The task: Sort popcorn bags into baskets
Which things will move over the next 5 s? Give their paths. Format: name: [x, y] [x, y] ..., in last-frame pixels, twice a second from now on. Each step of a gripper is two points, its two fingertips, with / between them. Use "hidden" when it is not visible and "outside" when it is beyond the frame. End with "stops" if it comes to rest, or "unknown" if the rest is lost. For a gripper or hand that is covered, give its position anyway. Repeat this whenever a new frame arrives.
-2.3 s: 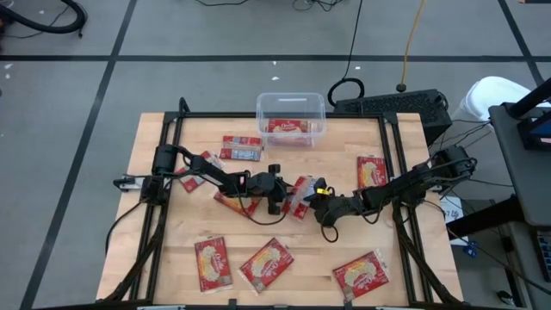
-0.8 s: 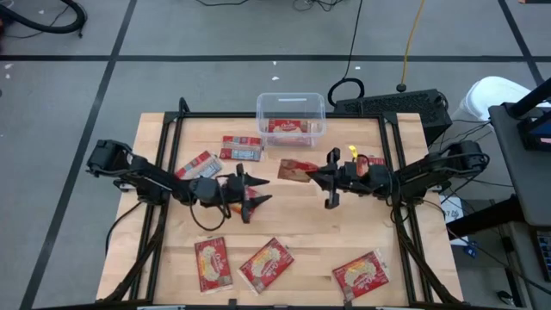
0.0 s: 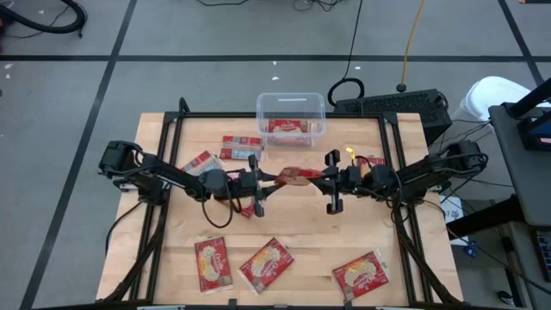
red popcorn bag: [298, 177] [293, 179] [276, 185] [272, 183] [271, 181] [273, 168] [279, 124] [282, 109] [283, 115] [284, 118] [284, 121]
robot's left gripper: [284, 178]/[285, 184] [278, 184]/[278, 185] [257, 187]/[257, 188] [251, 184]/[251, 185] [251, 181]/[251, 183] [246, 166]/[252, 179] [250, 177]/[255, 187] [256, 178]/[260, 188] [261, 174]/[264, 184] stops
robot's right gripper: [308, 176]/[308, 175] [306, 179]/[308, 171] [299, 177]/[304, 164] [274, 184]/[275, 170] [274, 182]/[274, 178] [286, 168]/[286, 167] [289, 117]/[290, 116] [292, 106]/[292, 106] [291, 112]/[291, 112] [292, 114]/[293, 113] [291, 119]/[291, 118]

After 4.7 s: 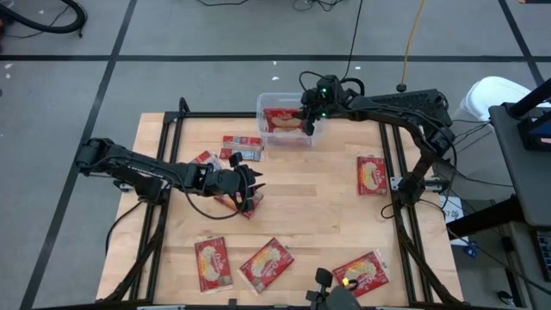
robot's left gripper: [263, 174]/[265, 183] [263, 176]/[265, 185] [263, 176]/[265, 185] [263, 181]/[265, 190] [247, 192]/[250, 200] [238, 192]/[241, 199] [231, 197]/[235, 203] [232, 198]/[236, 204] [234, 197]/[238, 204] [245, 182]/[248, 189] [239, 174]/[245, 187]
robot's right gripper: [292, 115]/[293, 114] [291, 119]/[291, 118] [292, 114]/[294, 109] [291, 143]/[292, 136] [279, 177]/[280, 170] [268, 193]/[270, 186] [260, 198]/[262, 189] [261, 201]/[263, 193] [258, 202]/[259, 198] [257, 196]/[257, 195] [264, 185]/[264, 185]

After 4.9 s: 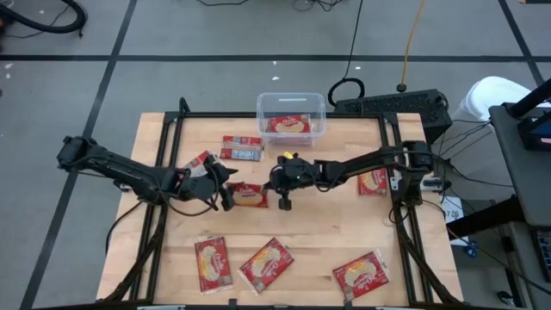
red popcorn bag: [246, 195] [247, 195] [252, 192] [258, 187] [260, 186] [261, 188] [264, 180] [284, 144] [289, 108] [287, 103] [287, 112]
robot's left gripper: [239, 171]/[244, 182] [235, 180]/[239, 192] [240, 192]/[240, 193] [245, 183]/[245, 184] [249, 186]/[249, 187] [249, 186]/[250, 187] [246, 177]/[250, 187] stops
robot's right gripper: [263, 187]/[263, 187] [264, 187]/[264, 187] [265, 186]/[265, 185] [269, 176]/[271, 167] [266, 193]/[268, 182] [266, 190]/[266, 185] [275, 182]/[275, 180] [298, 139]/[298, 138] [304, 102]/[304, 102] [299, 97]/[299, 97] [296, 107]/[296, 106]

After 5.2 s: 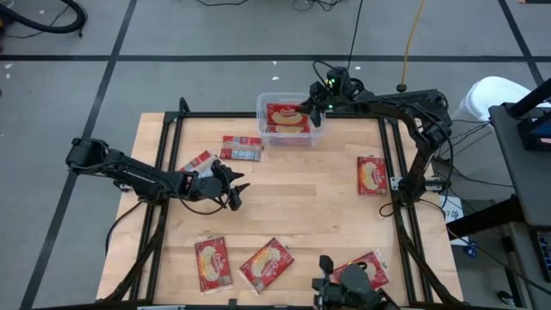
red popcorn bag with blue label: [242, 148] [242, 148] [242, 148] [242, 148] [242, 148] [242, 148] [242, 148] [243, 147] [244, 147] [252, 159] [257, 170]
robot's left gripper: [245, 175]/[250, 184] [245, 175]/[250, 184] [245, 175]/[250, 184] [245, 175]/[249, 184] [236, 163]/[242, 171] [222, 154]/[231, 165] [219, 147]/[226, 159] [222, 152]/[227, 161] [230, 158]/[230, 159] [235, 167]/[235, 168] [236, 179]/[236, 179]
robot's right gripper: [295, 109]/[295, 109] [293, 116]/[294, 115] [294, 115]/[295, 113] [294, 108]/[295, 103] [294, 136]/[295, 130] [300, 168]/[300, 161] [300, 174]/[299, 167] [300, 174]/[300, 167] [299, 174]/[299, 167] [293, 176]/[295, 168] [275, 176]/[277, 165]

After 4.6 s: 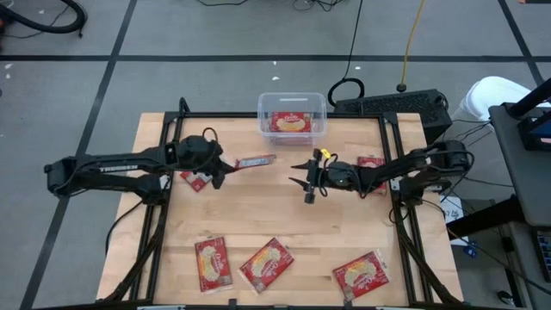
red popcorn bag with blue label: [254, 162] [258, 172] [261, 176] [265, 172] [271, 164] [276, 156] [280, 151] [286, 147] [286, 148] [280, 152] [265, 163]
robot's left gripper: [235, 169]/[235, 170] [237, 181]/[237, 181] [242, 181]/[242, 181] [244, 182]/[244, 182] [245, 163]/[247, 169] [245, 150]/[249, 159] [253, 152]/[256, 163] [273, 150]/[276, 166] [292, 159]/[293, 169] [288, 161]/[288, 163] [257, 172]/[257, 173]
robot's right gripper: [288, 177]/[291, 167] [273, 177]/[275, 165] [269, 183]/[269, 171] [271, 181]/[271, 175] [276, 172]/[276, 171] [290, 159]/[291, 158] [295, 154]/[295, 153] [301, 155]/[301, 154] [302, 158]/[302, 157] [296, 159]/[296, 155] [292, 159]/[295, 151]

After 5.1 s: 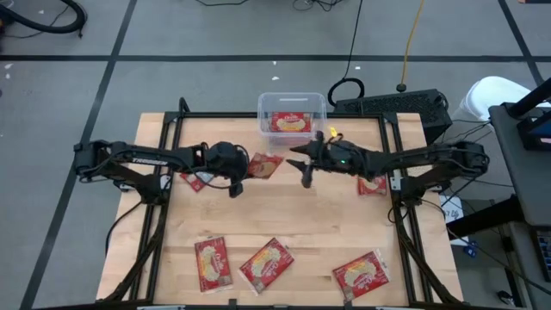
red popcorn bag with blue label: [263, 166] [261, 171] [264, 171] [279, 166] [289, 169] [290, 172] [291, 173] [291, 167] [289, 136] [291, 112] [293, 115]
robot's left gripper: [253, 175]/[253, 176] [249, 179]/[249, 180] [248, 171]/[249, 177] [246, 168]/[249, 174] [256, 160]/[260, 169] [268, 164]/[272, 176] [274, 167]/[275, 174] [273, 167]/[274, 168] [271, 138]/[271, 139] [273, 99]/[273, 100] [278, 108]/[278, 110]
robot's right gripper: [286, 160]/[290, 150] [261, 173]/[264, 161] [269, 163]/[269, 163] [284, 160]/[284, 160] [300, 162]/[300, 162] [305, 171]/[305, 171] [306, 172]/[306, 172] [306, 168]/[306, 167] [311, 155]/[314, 149] [315, 158]/[318, 151] [319, 164]/[321, 157]

